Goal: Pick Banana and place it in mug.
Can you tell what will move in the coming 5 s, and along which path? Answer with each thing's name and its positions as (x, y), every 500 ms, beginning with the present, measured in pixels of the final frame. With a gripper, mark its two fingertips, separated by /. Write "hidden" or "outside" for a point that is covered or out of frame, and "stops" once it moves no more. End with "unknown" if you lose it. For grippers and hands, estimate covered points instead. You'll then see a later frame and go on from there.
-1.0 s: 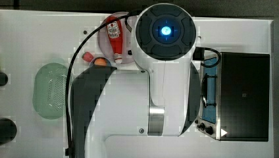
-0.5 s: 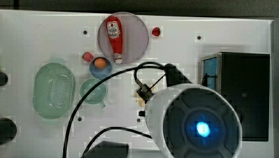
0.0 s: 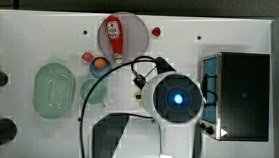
peeled yellow banana: (143, 96) (143, 96) (143, 96) (143, 96) hidden (148, 95) (150, 95) hidden (86, 101) hidden hidden
gripper: (162, 105)/(143, 86) (161, 98)/(142, 88) (162, 96)/(143, 93) (156, 101)/(138, 99) (151, 97)/(143, 96) (156, 97)/(148, 96) (161, 99)/(151, 98) (140, 103)/(129, 103) (90, 115)/(81, 114) (80, 110)/(71, 108) (93, 105)/(81, 100)

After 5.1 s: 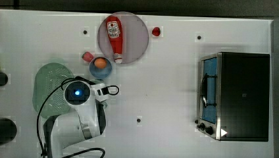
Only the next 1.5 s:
gripper: (96, 106)/(81, 99) (92, 100)/(72, 92) (99, 109)/(74, 94) (160, 119)/(136, 95)

